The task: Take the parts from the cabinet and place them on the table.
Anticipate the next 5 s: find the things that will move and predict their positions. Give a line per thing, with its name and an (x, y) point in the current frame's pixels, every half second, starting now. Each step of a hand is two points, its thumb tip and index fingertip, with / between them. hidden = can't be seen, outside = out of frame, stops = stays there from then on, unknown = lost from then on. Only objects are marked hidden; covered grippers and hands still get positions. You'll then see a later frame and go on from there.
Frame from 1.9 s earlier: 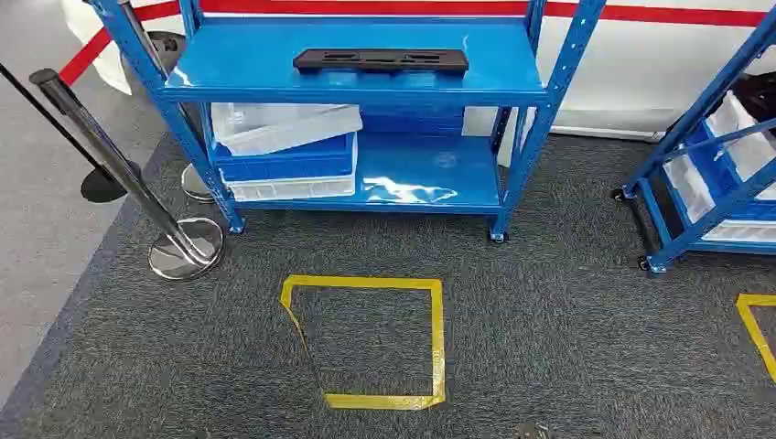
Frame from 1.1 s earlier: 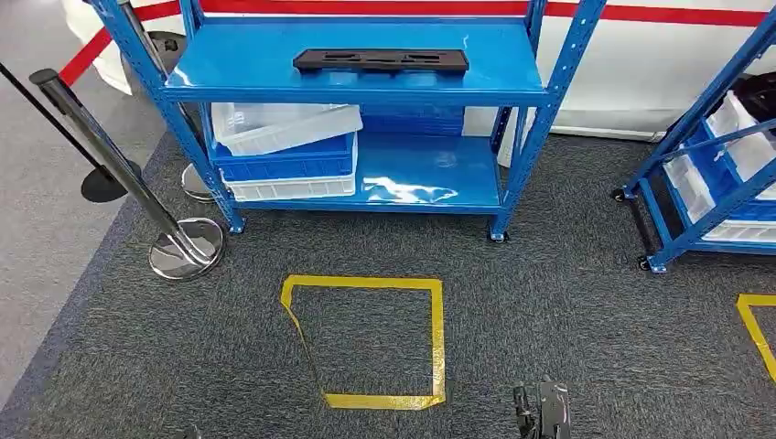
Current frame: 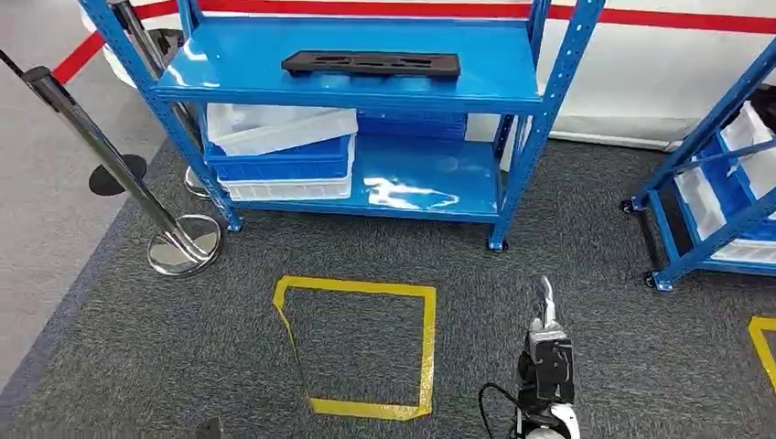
black plastic license plate holder: (371, 63) (378, 70) (401, 69) (421, 69) (437, 70) (448, 71) (450, 78) (451, 89) (457, 101) (474, 120) (466, 141)
right robot hand: (533, 325)/(544, 278) (535, 303)/(536, 218) (512, 308)/(505, 198) (504, 311)/(492, 190) (503, 311)/(489, 188) (501, 309)/(487, 189) (497, 309)/(483, 190) (492, 309)/(478, 190) (488, 308)/(474, 190) (486, 308)/(470, 191) (480, 307)/(464, 192)
left robot hand: (219, 433)/(212, 420) (216, 434)/(210, 420) (225, 431)/(218, 415) (236, 428)/(228, 412) (237, 426)/(229, 409) (237, 425)/(229, 409) (238, 424)/(229, 409) (239, 424)/(231, 408) (240, 423)/(231, 407) (235, 421)/(227, 405) (240, 419)/(233, 403)

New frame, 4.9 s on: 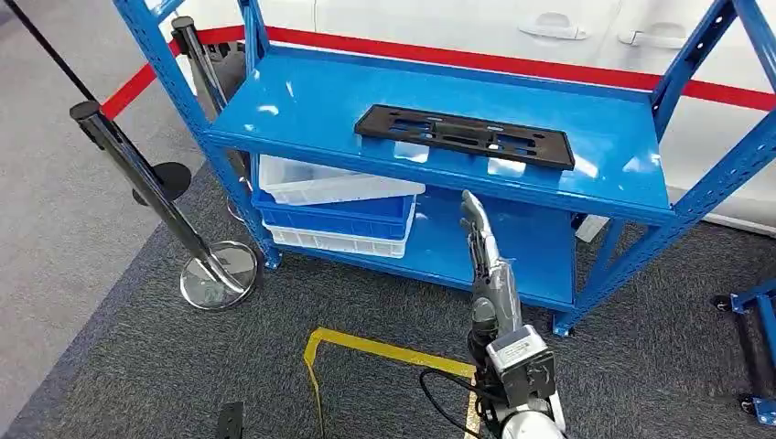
black plastic license plate holder: (464, 136) (472, 161) (478, 183) (465, 184) (434, 177) (419, 174) (419, 173) (419, 173) (414, 172) (409, 173) (404, 186)
right robot hand: (481, 307)/(466, 192) (473, 308)/(456, 192) (465, 308)/(445, 193) (464, 308)/(441, 194) (455, 304)/(432, 188) (428, 296)/(404, 178) (396, 284)/(379, 170) (364, 273)/(354, 161) (353, 266)/(343, 158) (356, 264)/(344, 159) (352, 271)/(347, 164)
left robot hand: (240, 420)/(233, 404) (242, 418)/(235, 402) (243, 418)/(235, 401) (239, 418)/(233, 401) (241, 413)/(235, 396) (241, 413)/(235, 397) (237, 421)/(230, 406) (233, 430)/(225, 415) stops

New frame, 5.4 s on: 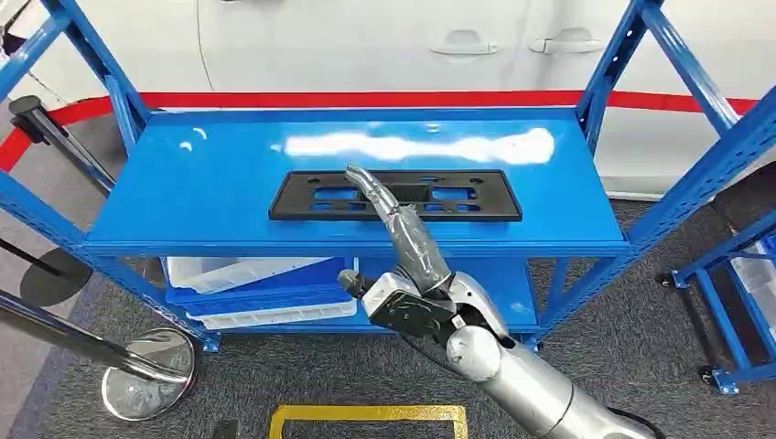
black plastic license plate holder: (395, 195) (395, 204) (395, 212) (389, 217) (373, 218) (376, 221) (380, 221) (385, 215) (382, 207) (376, 199) (348, 181)
right robot hand: (344, 278)/(347, 169) (342, 279)/(342, 176) (340, 281)/(337, 184) (342, 278)/(329, 191) (350, 269)/(318, 196) (366, 270)/(334, 206) (382, 256)/(350, 198) (403, 236)/(377, 191) (423, 221)/(408, 195) (420, 218)/(406, 192) (410, 207)/(395, 176)
left robot hand: (235, 434)/(227, 421) (237, 433)/(228, 419) (238, 432)/(230, 417) (243, 431)/(235, 415) (253, 431)/(245, 414) (260, 428)/(253, 411) (262, 427)/(255, 411) (263, 431)/(255, 415) (265, 434)/(256, 422) stops

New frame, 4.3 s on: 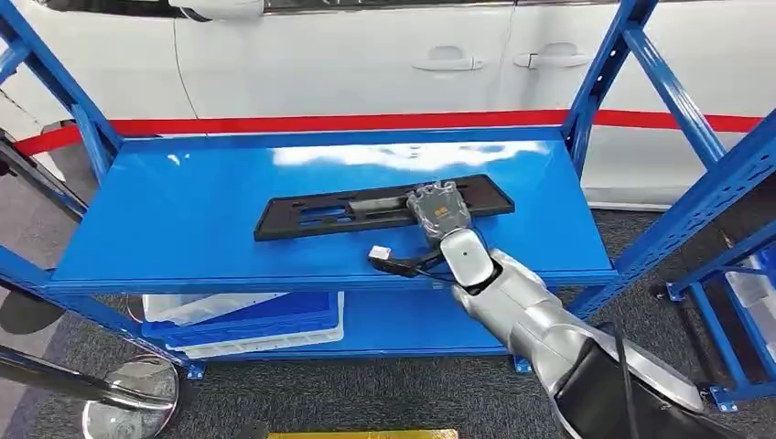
black plastic license plate holder: (387, 206) (359, 188) (332, 171) (319, 131) (333, 113) (348, 159) (353, 176) (358, 194) (364, 201) (369, 209) (367, 215)
right robot hand: (424, 222)/(410, 198) (414, 211)/(399, 182) (404, 200)/(388, 167) (411, 179)/(400, 144) (446, 162)/(442, 127) (469, 175)/(466, 142) (473, 194)/(467, 161) (478, 212)/(468, 179) (480, 218)/(469, 184) (486, 225)/(475, 191) (483, 227)/(471, 193)

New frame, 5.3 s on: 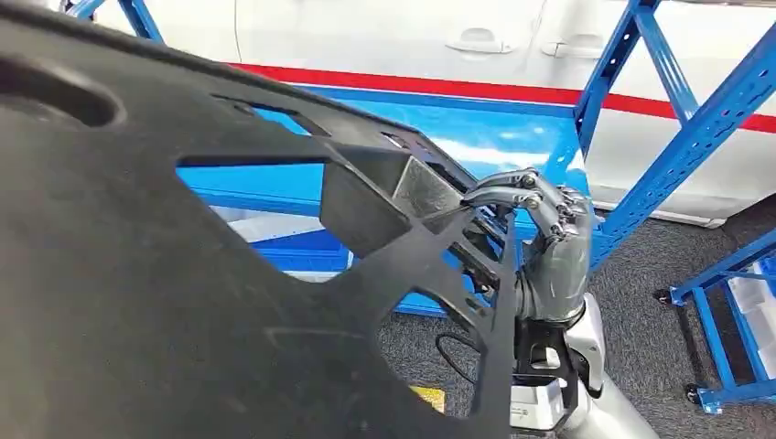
black plastic license plate holder: (359, 227) (355, 226) (360, 245) (375, 255) (396, 260) (412, 268) (430, 273) (451, 273) (450, 273) (448, 280) (447, 287)
right robot hand: (477, 233)/(462, 199) (470, 233)/(456, 199) (474, 250)/(459, 218) (489, 266)/(475, 233) (510, 282)/(497, 246) (529, 293)/(516, 256) (548, 305)/(537, 267) (569, 314)/(558, 274) (575, 315)/(565, 276) (576, 323)/(567, 286) (577, 331)/(569, 295)

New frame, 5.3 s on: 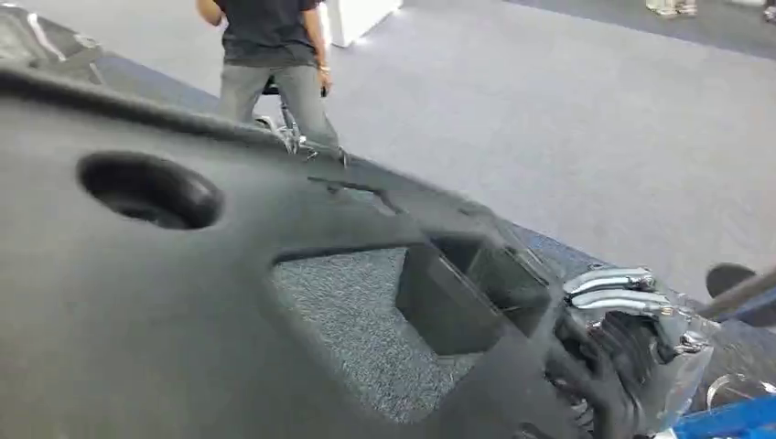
black plastic license plate holder: (446, 291) (446, 308) (439, 315) (420, 308) (400, 297) (384, 287) (382, 283) (371, 284) (359, 280) (351, 277) (346, 278)
right robot hand: (577, 336)/(570, 301) (584, 337)/(578, 302) (580, 330)/(575, 297) (555, 313)/(550, 281) (524, 297)/(518, 264) (506, 284)/(500, 251) (501, 278)/(496, 244) (487, 275)/(483, 241) (473, 270)/(468, 236) (463, 265)/(458, 231) (458, 266)/(453, 232)
human hand on the left: outside outside outside outside outside outside outside outside (752, 2)/(765, 6) (752, 1)/(765, 5) (764, 13)/(773, 18)
human hand on the right: (321, 87)/(325, 96) (367, 85)/(369, 94) (414, 82)/(415, 90) (469, 82)/(469, 90) (527, 92)/(525, 99) (577, 108)/(575, 115) (647, 139)/(643, 147) (719, 173)/(712, 181) (758, 192)/(749, 200) (760, 193)/(751, 201) (766, 210)/(759, 218)

